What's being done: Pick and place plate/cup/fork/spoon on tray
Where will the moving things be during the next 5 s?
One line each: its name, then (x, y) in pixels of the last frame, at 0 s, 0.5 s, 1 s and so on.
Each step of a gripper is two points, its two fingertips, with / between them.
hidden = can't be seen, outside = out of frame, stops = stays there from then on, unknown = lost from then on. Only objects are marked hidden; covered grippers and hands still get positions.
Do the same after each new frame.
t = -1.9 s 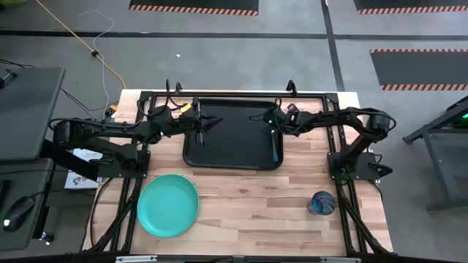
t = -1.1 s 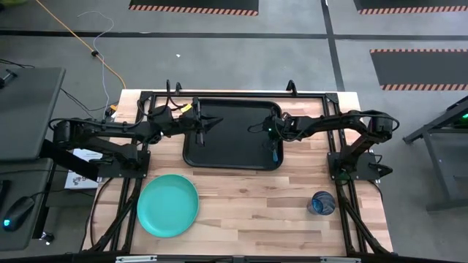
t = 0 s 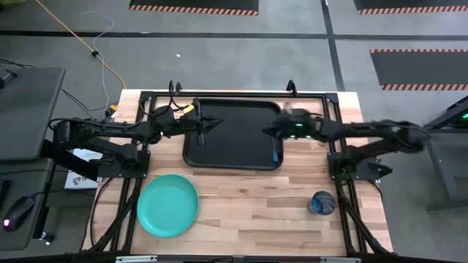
robot's left gripper: (224, 119)/(224, 119) (223, 115)/(223, 115) (223, 115)/(223, 115) (210, 115)/(210, 116) (178, 109)/(184, 115) (169, 119)/(176, 125) (172, 121)/(177, 125) (170, 110)/(170, 110) (175, 109)/(176, 110) (170, 112)/(176, 116) (173, 111)/(178, 114)
robot's right gripper: (263, 131)/(263, 131) (278, 127)/(278, 127) stops

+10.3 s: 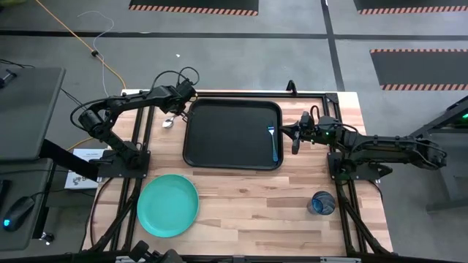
metal spoon with wooden handle: (175, 115) (175, 115) (175, 115) (175, 115) (175, 115) (177, 115) (177, 115) (176, 115) (176, 111) (179, 103) (199, 107)
robot's left gripper: (177, 107)/(177, 107) (178, 107)/(178, 107) (180, 108)/(180, 108) (182, 105)/(182, 105) (172, 110)/(176, 114) (172, 111)/(178, 115) (178, 114)/(183, 116) (173, 115)/(176, 117) (172, 114)/(173, 114) (171, 97)/(172, 98) (201, 111)/(201, 112)

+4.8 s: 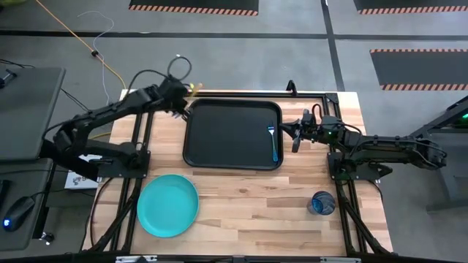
metal spoon with wooden handle: (186, 99) (219, 121) (229, 121) (239, 121) (243, 126) (247, 126) (251, 124) (252, 124) (250, 124) (248, 126) (247, 127)
robot's left gripper: (185, 102)/(186, 103) (215, 121)/(216, 122) (227, 121)/(227, 122) (238, 119)/(239, 120) (244, 128)/(244, 130) (245, 128)/(245, 130) (231, 117)/(234, 125) (221, 109)/(221, 113) (230, 123)/(229, 128) (230, 121)/(229, 125) (230, 126)/(230, 128)
robot's right gripper: (279, 125)/(279, 125) (279, 122)/(279, 122) (277, 121)/(278, 119) (260, 123)/(262, 116) (247, 129)/(250, 120) (249, 125)/(249, 124) (258, 118)/(259, 117) (258, 125)/(259, 123) (256, 125)/(256, 123) stops

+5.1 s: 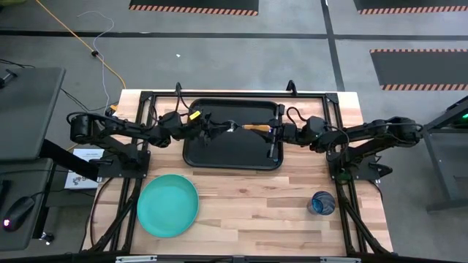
metal spoon with wooden handle: (246, 127) (246, 129) (245, 132) (245, 134) (245, 135) (246, 136) (255, 131) (256, 128) (261, 133) (264, 137) (261, 139)
robot's left gripper: (230, 127)/(230, 128) (228, 124)/(228, 124) (214, 117)/(214, 118) (233, 131)/(233, 131) (233, 132)/(233, 132) (232, 131)/(232, 131) (221, 119)/(223, 122) (205, 108)/(207, 110) stops
robot's right gripper: (253, 127)/(253, 125) (252, 124)/(254, 117) (268, 126)/(273, 116) (250, 137)/(254, 127) (244, 140)/(247, 130) (247, 137)/(247, 136) (255, 135)/(256, 134) (252, 130)/(252, 129) (261, 135)/(261, 135) (260, 137)/(261, 138) (254, 139)/(255, 139)

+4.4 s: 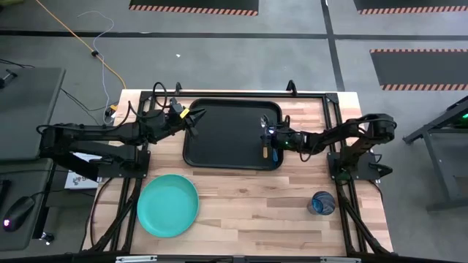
metal spoon with wooden handle: (265, 137) (262, 138) (259, 140) (258, 141) (258, 140) (258, 140) (254, 137) (249, 134) (246, 139) (244, 146) (245, 148)
robot's left gripper: (205, 110)/(206, 111) (205, 110)/(206, 111) (206, 111)/(206, 112) (206, 111)/(206, 112) (206, 111)/(206, 112) (206, 111)/(206, 112) (208, 113)/(209, 114) (211, 109)/(212, 111) (231, 126)/(230, 135) (234, 138)/(232, 147) (234, 140)/(233, 144)
robot's right gripper: (261, 138)/(262, 138) (254, 139)/(255, 139) (255, 140)/(257, 140) (255, 139)/(257, 140) (255, 139)/(257, 139) (255, 138)/(257, 139) (254, 139)/(255, 139) (250, 134)/(250, 134) (245, 146)/(245, 145) (245, 150)/(245, 149) (246, 151)/(246, 150)

